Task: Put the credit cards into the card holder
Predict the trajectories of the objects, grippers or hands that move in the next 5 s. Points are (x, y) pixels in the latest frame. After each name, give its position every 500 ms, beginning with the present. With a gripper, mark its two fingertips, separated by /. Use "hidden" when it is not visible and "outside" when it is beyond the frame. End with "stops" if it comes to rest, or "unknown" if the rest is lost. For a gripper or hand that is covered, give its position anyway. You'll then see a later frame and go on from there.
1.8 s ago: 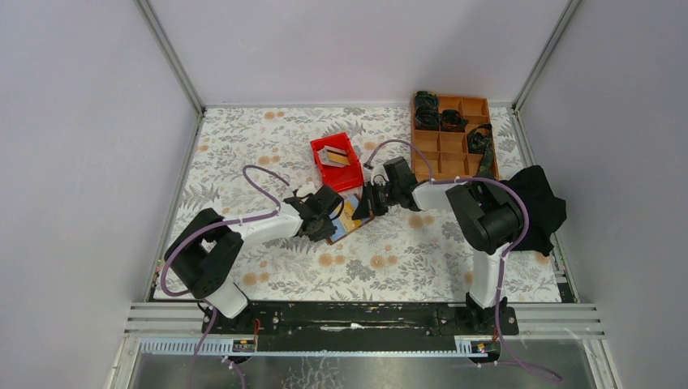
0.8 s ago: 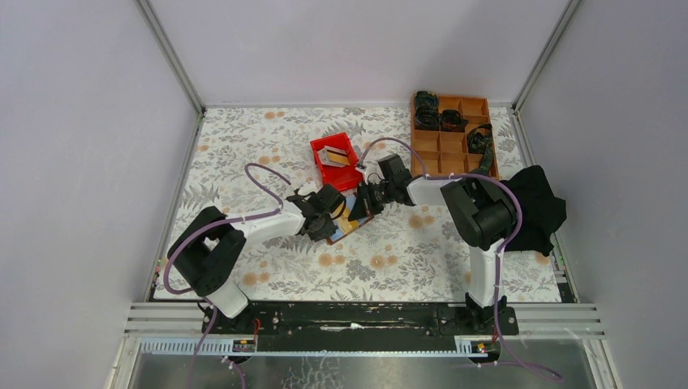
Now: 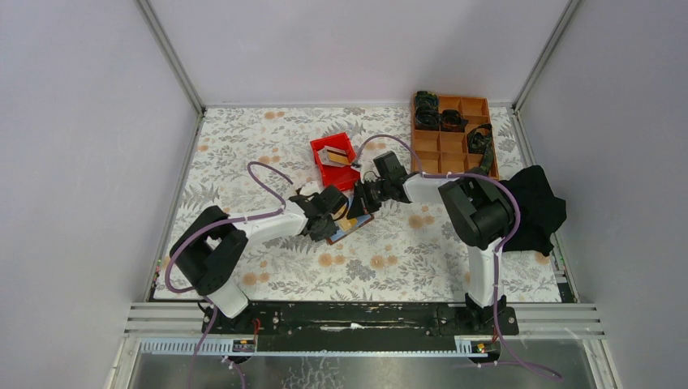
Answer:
robot's right gripper: (349, 217)/(349, 217) (351, 209)/(351, 209) (351, 210)/(351, 210) (350, 213)/(350, 213) (350, 216)/(350, 216) (350, 220)/(350, 220) (349, 222)/(349, 222) (347, 233)/(347, 233) (345, 233)/(345, 233) (337, 234)/(339, 234) (336, 233)/(344, 233)

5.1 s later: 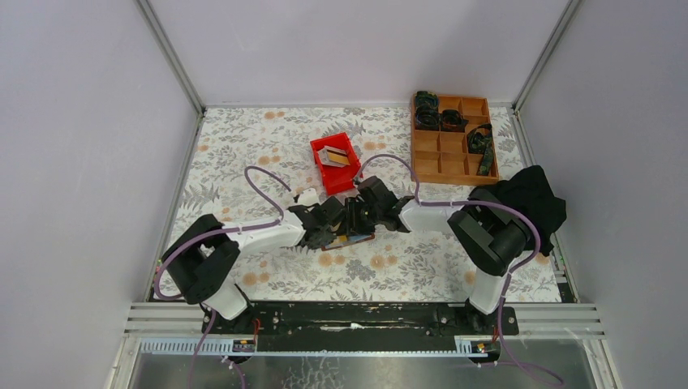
robot's left gripper: (321, 245)/(324, 244) (321, 245)/(324, 244) (321, 245)/(324, 244) (321, 245)/(324, 244) (319, 248)/(323, 247) (304, 259)/(308, 258) (309, 256)/(313, 254) (315, 251)/(318, 250) (318, 248)/(322, 247) (319, 247)/(323, 245) (307, 244)/(320, 238)
robot's right gripper: (338, 234)/(346, 234) (348, 233)/(349, 233) (348, 228)/(348, 228) (344, 229)/(344, 229) (341, 233)/(341, 233) (341, 234)/(341, 234) (342, 234)/(342, 234) (343, 235)/(343, 235) (346, 236)/(346, 236) (350, 236)/(354, 235) (344, 223)/(355, 219)

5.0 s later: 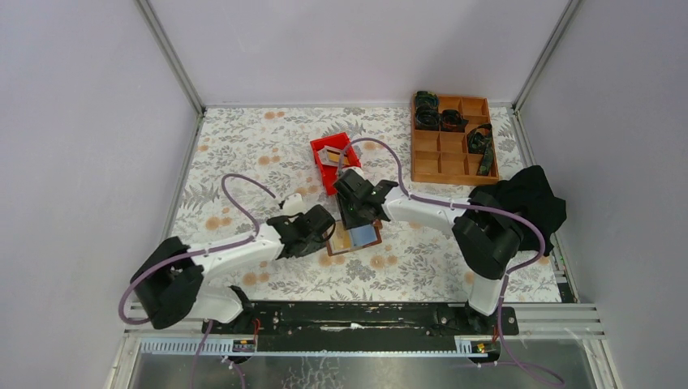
robot's left gripper: (308, 246)/(319, 242) (287, 212)/(316, 200) (283, 198)/(311, 188) (277, 197)/(304, 185) (277, 195)/(304, 184) (278, 196)/(303, 185) (282, 197)/(305, 186) (284, 198)/(307, 187) stops
robot's right gripper: (346, 225)/(355, 222) (329, 183)/(351, 177) (320, 152)/(338, 146) (330, 153)/(345, 150) (324, 154)/(340, 151) (325, 160)/(337, 157) (325, 159)/(334, 157) (324, 154)/(332, 152) (322, 155)/(336, 152) (320, 159)/(333, 157) (321, 159)/(328, 158)

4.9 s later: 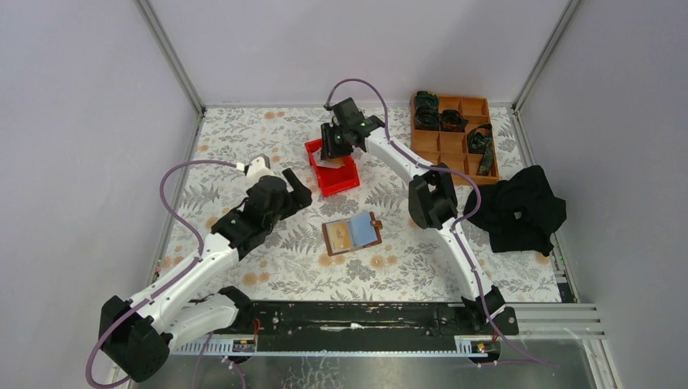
yellow credit card with black stripe: (333, 159) (333, 159) (333, 159) (333, 159) (333, 159) (331, 159) (335, 158) (342, 154) (349, 150) (355, 147) (358, 145)
red plastic bin: (332, 165) (331, 165) (331, 165) (331, 165) (330, 166) (328, 167) (333, 166) (341, 162) (349, 158) (354, 156) (357, 154)
silver credit cards: (327, 159) (326, 159) (326, 159) (326, 159) (325, 159) (324, 160) (328, 158) (335, 154) (344, 151) (349, 148) (352, 147)
robot's left gripper: (286, 201)/(308, 190) (287, 203)/(309, 192) (288, 204)/(309, 193) (289, 204)/(311, 193) (288, 204)/(310, 193) (286, 205)/(307, 194) (286, 197)/(304, 184) (292, 189)/(310, 176) (296, 191)/(313, 179) stops
robot's right gripper: (322, 158)/(329, 157) (323, 159)/(329, 158) (322, 160)/(329, 159) (320, 161)/(332, 160) (317, 159)/(329, 158) (319, 158)/(323, 158) (323, 157)/(325, 157) (334, 152)/(335, 152) (343, 147)/(344, 147) (347, 145)/(349, 145) (352, 142)/(353, 142)

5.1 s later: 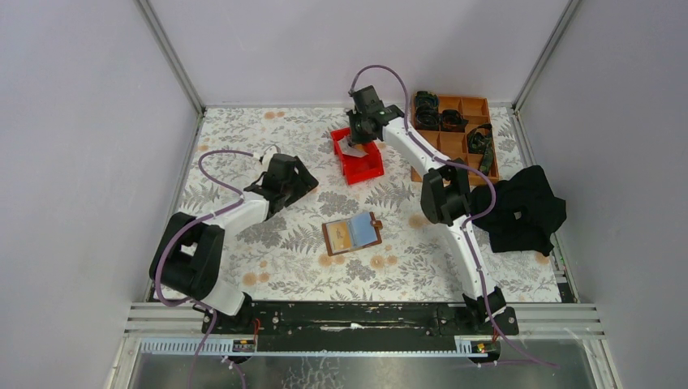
yellow credit card with black stripe: (359, 145) (365, 143) (370, 141) (375, 135) (375, 136) (376, 138) (378, 141) (383, 170) (370, 222) (361, 231) (357, 234)
robot's left gripper: (298, 191)/(314, 179) (299, 192)/(315, 180) (300, 189)/(316, 178) (301, 190)/(317, 178) (301, 191)/(317, 179) (300, 189)/(317, 178) (296, 178)/(313, 167) (314, 198)/(330, 194) (342, 216)/(354, 221) (352, 224)/(360, 229) (358, 228)/(359, 229)
robot's right gripper: (353, 142)/(354, 142) (357, 142)/(359, 142) (364, 139)/(366, 139) (371, 135)/(373, 135) (374, 134)/(375, 134) (375, 134)/(375, 134) (381, 134)/(381, 134) (393, 169)/(393, 169) (379, 218)/(379, 218) (368, 225)/(368, 225) (364, 224)/(364, 224)

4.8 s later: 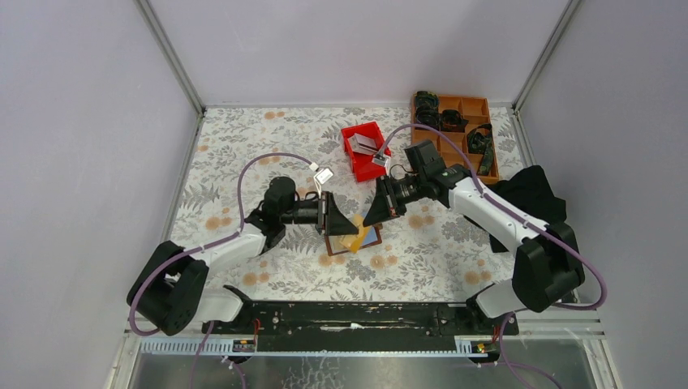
yellow credit card with black stripe: (358, 234) (354, 234) (352, 234) (341, 227) (346, 231) stops
robot's left gripper: (358, 227)/(360, 229) (354, 228)/(355, 228) (351, 229)/(351, 229) (340, 223)/(340, 223) (347, 230)/(347, 230) (345, 228)/(345, 228) (346, 226)/(346, 226) (346, 226)/(346, 226) stops
robot's right gripper: (364, 224)/(364, 224) (363, 223)/(363, 223) (362, 224)/(362, 224) (364, 215)/(373, 215) (375, 214)/(375, 214) (369, 225)/(369, 225) (371, 229)/(371, 229) stops

